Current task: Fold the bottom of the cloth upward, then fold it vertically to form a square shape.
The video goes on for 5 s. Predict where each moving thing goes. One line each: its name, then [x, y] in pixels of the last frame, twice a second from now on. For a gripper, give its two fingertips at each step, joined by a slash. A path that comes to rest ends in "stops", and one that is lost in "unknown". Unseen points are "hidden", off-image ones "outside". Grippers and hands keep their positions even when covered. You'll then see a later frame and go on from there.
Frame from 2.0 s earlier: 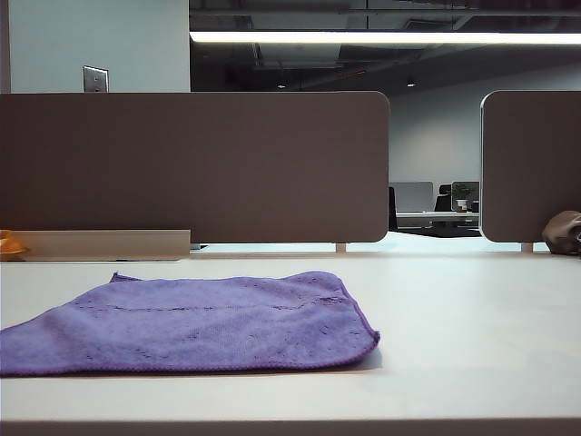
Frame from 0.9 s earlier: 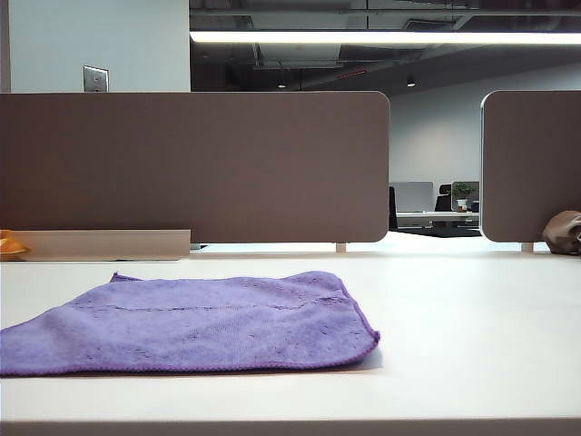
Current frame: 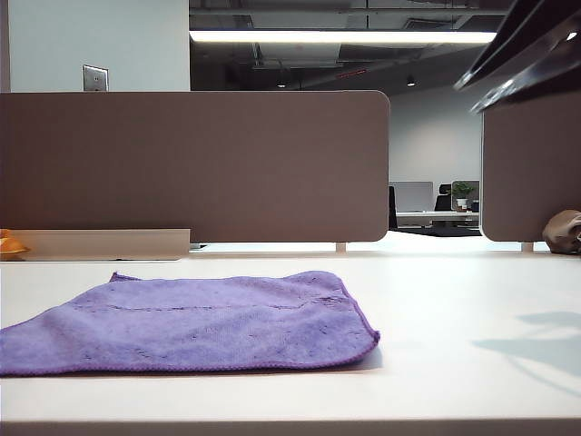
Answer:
robot's left gripper: outside outside/[1, 202] outside outside outside outside outside outside outside outside outside
robot's right gripper: [456, 92]/[470, 114] [390, 169]/[414, 201] [383, 224]/[417, 256] [370, 273]/[411, 307] [370, 299]/[414, 331] [363, 319]/[407, 350] [348, 310]/[388, 340] [353, 337]/[375, 354] [356, 340]/[365, 347] [352, 337]/[354, 339] [354, 345]/[356, 347]

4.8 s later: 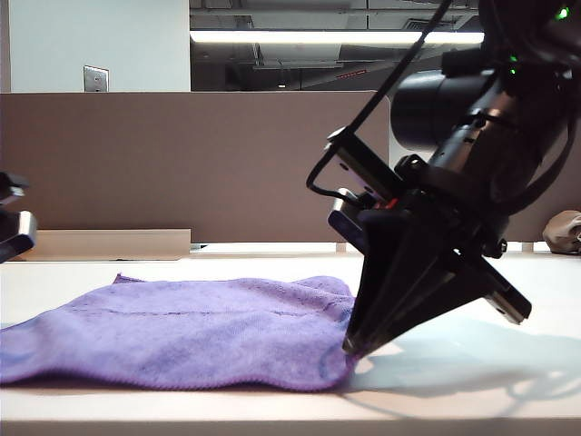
purple cloth: [188, 334] [191, 317] [207, 320] [219, 321] [198, 338] [177, 345] [171, 330] [175, 320] [185, 329] [208, 338] [216, 341]
robot's left gripper: outside outside outside outside outside outside/[2, 179] [85, 204]/[88, 201] [103, 220]/[105, 218] [106, 239]/[120, 227] [109, 222]/[128, 204] [103, 238]/[122, 221]
robot's right gripper: [349, 359]/[352, 361] [416, 306]/[419, 307] [519, 337]/[522, 339] [552, 279]/[555, 281] [517, 290]/[520, 292] [393, 295]/[449, 336] [360, 266]/[429, 323] [351, 255]/[430, 324] [351, 254]/[430, 323] [291, 200]/[356, 272] [280, 267]/[355, 333]

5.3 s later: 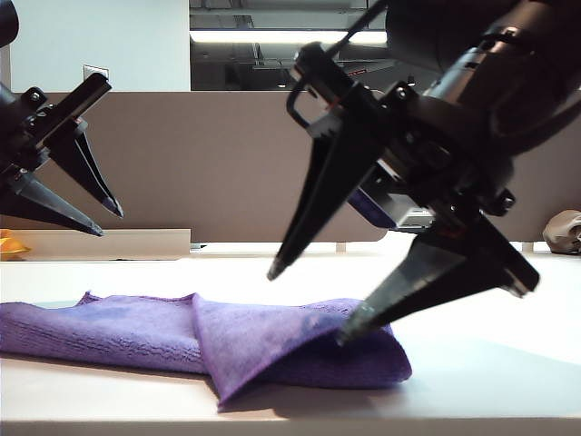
purple cloth: [216, 341] [220, 339] [220, 339] [218, 337] [214, 330] [215, 325] stops
robot's left gripper: [104, 236]/[123, 218] [97, 219]/[116, 201] [67, 249]/[88, 234] [72, 248]/[92, 231] [56, 262]/[77, 245] [51, 266]/[72, 249] [52, 265]/[69, 252] [52, 265]/[69, 252] [42, 279]/[60, 266] [46, 287]/[64, 275] [42, 290]/[60, 278]
robot's right gripper: [271, 280]/[341, 342] [256, 276]/[313, 327] [264, 271]/[329, 328] [302, 329]/[371, 373] [297, 296]/[354, 337] [300, 261]/[346, 296] [272, 250]/[317, 291] [259, 251]/[296, 285] [277, 214]/[342, 274] [250, 226]/[317, 281] [208, 242]/[262, 296]

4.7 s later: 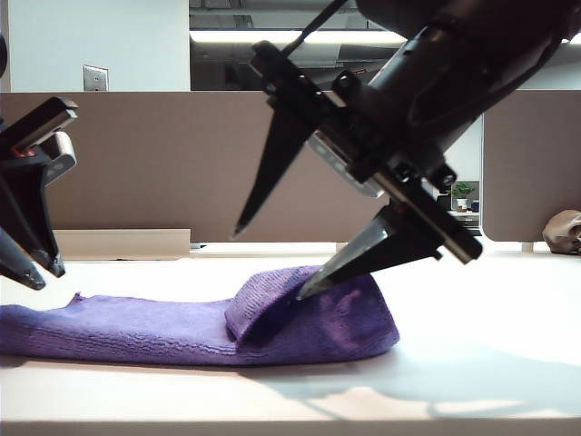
purple cloth: [218, 323] [218, 323] [218, 323] [217, 319] [216, 314] [227, 298] [236, 307] [217, 320] [209, 324] stops
robot's left gripper: [45, 288]/[62, 276] [42, 290]/[61, 277] [43, 290]/[61, 277] [41, 291]/[59, 279] [34, 295]/[53, 282] [32, 296]/[50, 285] [30, 298]/[48, 288] [32, 297]/[45, 289] [7, 305]/[21, 300] outside/[11, 304] outside/[9, 305]
robot's right gripper: [234, 236]/[300, 294] [208, 244]/[265, 300] [226, 262]/[286, 314] [245, 256]/[262, 273] [242, 271]/[244, 273] [232, 215]/[234, 218] [267, 197]/[289, 225] [301, 205]/[317, 223] [375, 230]/[430, 267] [382, 271]/[454, 312] [365, 295]/[408, 324]

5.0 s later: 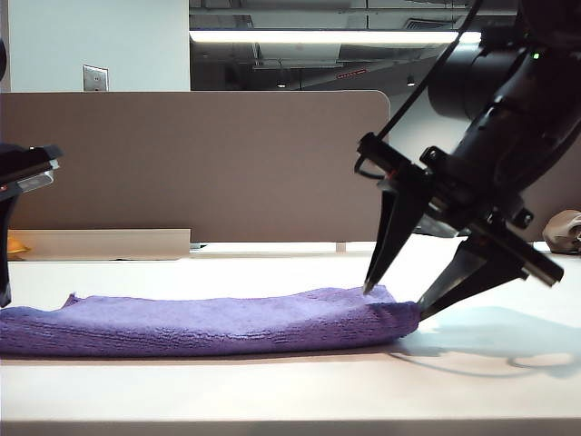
purple cloth: [209, 324] [197, 324] [187, 317] [167, 313] [129, 308] [116, 312] [110, 320] [106, 324] [106, 324] [104, 323] [102, 322]
robot's left gripper: outside/[10, 305] outside/[8, 307] [10, 303]/[24, 298] [33, 213]/[44, 208] [1, 168]/[4, 167] outside outside outside [16, 240]/[26, 237] [26, 278]/[45, 268] outside/[28, 282]
robot's right gripper: [363, 297]/[406, 326] [365, 325]/[378, 334] [293, 246]/[295, 248] [214, 248]/[216, 250] [97, 240]/[99, 241] [32, 231]/[34, 233] [0, 195]/[34, 238] [106, 193]/[114, 199] [174, 213]/[178, 216] stops

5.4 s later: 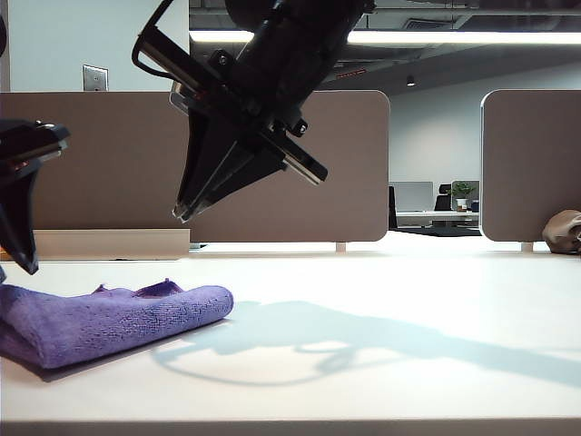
purple cloth: [100, 322] [93, 317] [86, 314] [84, 313] [84, 314] [84, 316] [84, 316] [84, 316] [85, 315] [86, 299] [84, 267]
robot's left gripper: [6, 282]/[37, 273] [9, 270]/[39, 263] outside/[28, 258] [4, 260]/[34, 253] [7, 245]/[36, 240] outside/[29, 282] outside/[16, 280] outside/[19, 292] [3, 296]/[17, 294] [37, 274]/[40, 274] [73, 204]/[75, 203]
robot's right gripper: [173, 215]/[179, 218] [173, 212]/[179, 216] [208, 192]/[228, 209] [185, 180]/[202, 199] [180, 183]/[198, 203] [179, 183]/[198, 204] [179, 183]/[197, 204] [176, 179]/[194, 201] [175, 178]/[193, 200] [178, 182]/[195, 203] [182, 187]/[200, 208]

